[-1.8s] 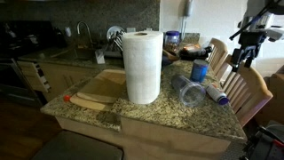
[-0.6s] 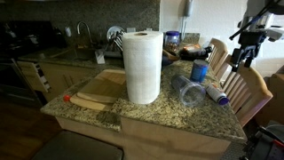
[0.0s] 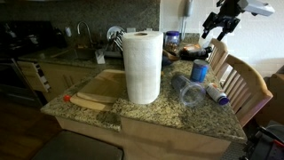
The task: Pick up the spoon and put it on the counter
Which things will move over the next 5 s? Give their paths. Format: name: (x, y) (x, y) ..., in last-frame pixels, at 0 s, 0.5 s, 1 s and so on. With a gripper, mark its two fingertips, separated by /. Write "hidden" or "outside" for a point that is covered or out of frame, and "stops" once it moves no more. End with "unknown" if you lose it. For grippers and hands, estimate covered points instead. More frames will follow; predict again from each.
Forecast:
gripper: (218, 39)/(204, 38) (217, 40)/(203, 38) (217, 40)/(203, 38) (216, 40)/(203, 38) (223, 41)/(209, 39) (220, 33)/(205, 29) (208, 34)/(194, 31) (210, 43)/(196, 41) (202, 35)/(187, 32) (188, 40)/(174, 39) (186, 44)/(172, 43)

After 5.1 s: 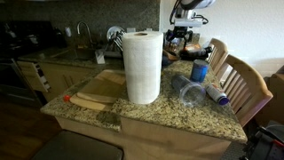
gripper: (184, 47)/(170, 47) (182, 48)/(168, 47) (174, 52)/(161, 50) (179, 54)/(166, 55) (181, 55)/(169, 57) (180, 55)/(167, 57) (179, 57)/(167, 59) (178, 60)/(166, 62) (179, 57)/(166, 58) (177, 56)/(165, 57) (173, 60)/(161, 59)

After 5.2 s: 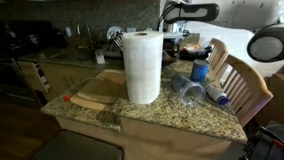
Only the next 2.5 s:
wooden spoon: (167, 56) (166, 56) (166, 55) (166, 48) (176, 51) (186, 76)
gripper: (173, 59)/(161, 59) (171, 59)/(166, 59) (171, 59)/(166, 59) (168, 52)/(163, 51) (180, 46)/(175, 46) (204, 39)/(198, 40)

